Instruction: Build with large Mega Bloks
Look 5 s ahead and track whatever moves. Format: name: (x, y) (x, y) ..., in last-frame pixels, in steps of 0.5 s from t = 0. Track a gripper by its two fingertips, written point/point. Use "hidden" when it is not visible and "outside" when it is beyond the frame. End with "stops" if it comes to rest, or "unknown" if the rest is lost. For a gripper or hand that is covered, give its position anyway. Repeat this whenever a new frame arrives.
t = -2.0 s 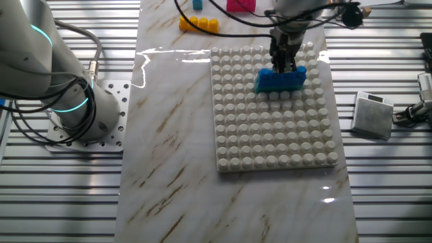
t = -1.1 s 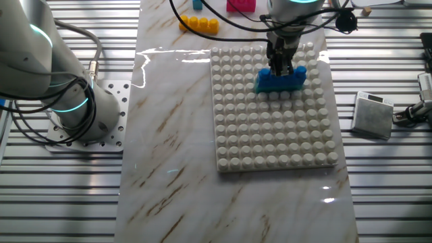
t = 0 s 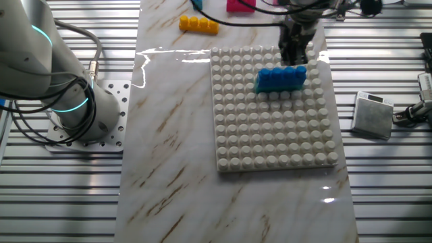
gripper: (284, 64)/(284, 64) (291, 63)/(291, 63) (291, 63)/(291, 63) (291, 63)/(291, 63) (291, 63)/(291, 63) (291, 60)/(291, 60) (295, 40)/(295, 40) (296, 20)/(296, 20) (296, 20)/(296, 20) (296, 19)/(296, 19) (299, 17)/(299, 17)

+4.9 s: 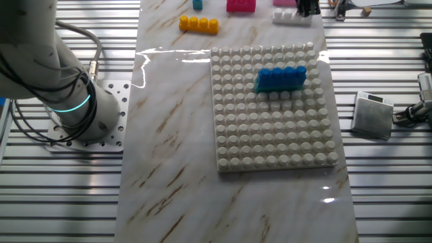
gripper: (298, 18)/(298, 18) (300, 15)/(300, 15) (300, 10)/(300, 15) (296, 7)/(298, 17) (295, 9)/(296, 19) (291, 11)/(293, 21) (291, 14)/(292, 19) (291, 10)/(292, 15) (290, 12)/(292, 17) (284, 12)/(286, 17) (285, 11)/(287, 17)

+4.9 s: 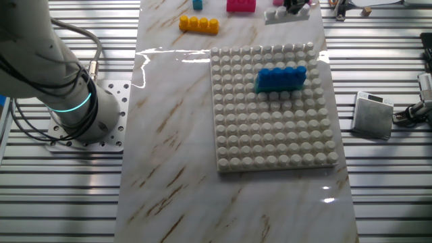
white four-stud block: (287, 15) (285, 26) (283, 38) (281, 49) (282, 49) (283, 53) (283, 63) (283, 66) (283, 68) stops
gripper: (285, 11)/(287, 17) (285, 12)/(286, 17) (285, 26)/(287, 32) (279, 43)/(282, 50) (281, 42)/(283, 49) (282, 46)/(283, 52) (283, 57)/(284, 64) (282, 62)/(283, 69) (282, 64)/(284, 70) stops

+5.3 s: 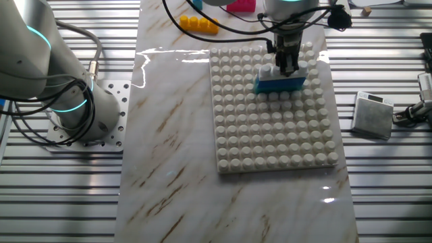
gripper: (283, 66)/(284, 73) (283, 67)/(284, 74) (283, 67)/(284, 74) (283, 65)/(284, 71) (282, 65)/(284, 71) (282, 65)/(284, 71) (281, 60)/(284, 71) (281, 53)/(286, 68) stops

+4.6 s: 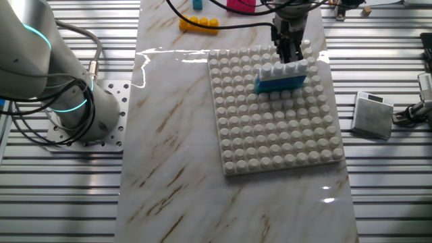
gripper: (281, 53)/(285, 68) (281, 53)/(285, 68) (291, 60)/(291, 60) (299, 58)/(299, 58) (300, 56)/(300, 56) (300, 56)/(300, 56) (299, 59)/(299, 59) (296, 62)/(296, 62) (294, 66)/(294, 66) stops

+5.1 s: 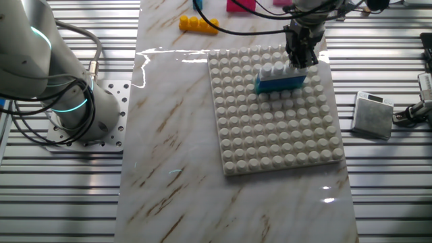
gripper: (292, 66)/(292, 66) (293, 65)/(293, 65) (292, 65)/(292, 65) (290, 64)/(290, 64) (280, 63)/(280, 63) (275, 66)/(275, 66) (275, 67)/(275, 67) (275, 66)/(275, 66) (273, 48)/(273, 48) stops

